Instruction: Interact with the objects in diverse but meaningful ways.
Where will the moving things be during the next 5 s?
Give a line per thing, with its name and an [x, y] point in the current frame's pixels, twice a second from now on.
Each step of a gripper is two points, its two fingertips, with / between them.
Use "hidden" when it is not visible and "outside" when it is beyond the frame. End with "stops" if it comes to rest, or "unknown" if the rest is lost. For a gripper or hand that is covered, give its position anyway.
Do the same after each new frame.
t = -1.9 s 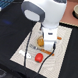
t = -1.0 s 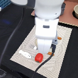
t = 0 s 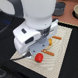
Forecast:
red toy tomato: [39, 58] [39, 58] [39, 58] [39, 58] [39, 58] [39, 58] [39, 58] [38, 58] [37, 58] [38, 56] [38, 46]
gripper: [31, 51]/[43, 43] [31, 47]/[46, 47] [33, 46]/[46, 51] [34, 46]/[46, 52] [34, 48]/[46, 54] [33, 51]/[44, 56] [32, 53]/[43, 58] [31, 54]/[42, 60] [34, 56]/[40, 59] [35, 55]/[41, 58] [34, 45]/[42, 49]

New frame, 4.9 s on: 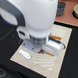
red toy tomato: [38, 49] [38, 34] [41, 23] [44, 19] [42, 21] [38, 24] hidden hidden hidden hidden hidden
gripper: [35, 48]/[42, 52] [34, 32]/[42, 35] [36, 22]/[45, 23] [39, 20]/[46, 18] [38, 23]/[43, 19] [35, 25]/[40, 21] [33, 27]/[37, 23] [31, 31]/[35, 27] [31, 33]/[34, 29] [30, 35]/[34, 31] [29, 37]/[33, 32]

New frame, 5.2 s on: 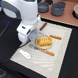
gripper: [29, 37]/[33, 33] [29, 39]/[32, 34] [29, 39]/[34, 32] [29, 35]/[34, 28] [31, 24]/[36, 18] [34, 19]/[40, 13] [34, 17]/[43, 14] [36, 17]/[46, 16] [38, 18]/[48, 19] [37, 21]/[47, 22] [37, 23]/[46, 24]

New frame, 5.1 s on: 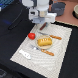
brown toy sausage: [43, 26] [43, 26] [43, 26] [44, 25] [47, 21] [51, 16] [54, 18] [56, 20] [55, 21] [52, 25] [49, 30]
gripper: [37, 23]/[46, 24] [37, 24]/[45, 25] [40, 25]/[44, 25] [42, 24]/[44, 25] [46, 18]/[48, 18] [51, 14]/[53, 14] [53, 17]/[56, 17] [55, 18]/[58, 18] [53, 19]/[56, 19] [50, 23]/[52, 23] [47, 28]/[49, 27]

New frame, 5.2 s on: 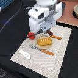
brown toy sausage: [48, 32] [46, 38] [45, 45] [44, 52] [43, 59] [43, 61] [43, 60] stops
gripper: [45, 30]/[47, 29] [43, 37]/[45, 35] [42, 42]/[44, 41] [42, 48]/[44, 47] [40, 57]/[42, 55] [40, 59]/[42, 58] [39, 60]/[44, 56] [38, 61]/[49, 53] [37, 53]/[50, 45] [34, 39]/[47, 31] [30, 36]/[41, 27]

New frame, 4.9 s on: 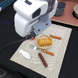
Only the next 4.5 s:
white toy fish: [25, 54] [25, 54] [25, 54] [25, 54] [25, 54] [25, 54] [25, 54] [26, 54] [26, 53] [27, 53]
gripper: [31, 35]/[42, 27] [25, 42]/[35, 33] [20, 49]/[29, 39] [18, 52]/[27, 43] [19, 54]/[28, 45] [20, 56]/[28, 47] [20, 58]/[28, 49] [19, 59]/[24, 54] [20, 58]/[23, 55] [25, 54]/[28, 50]

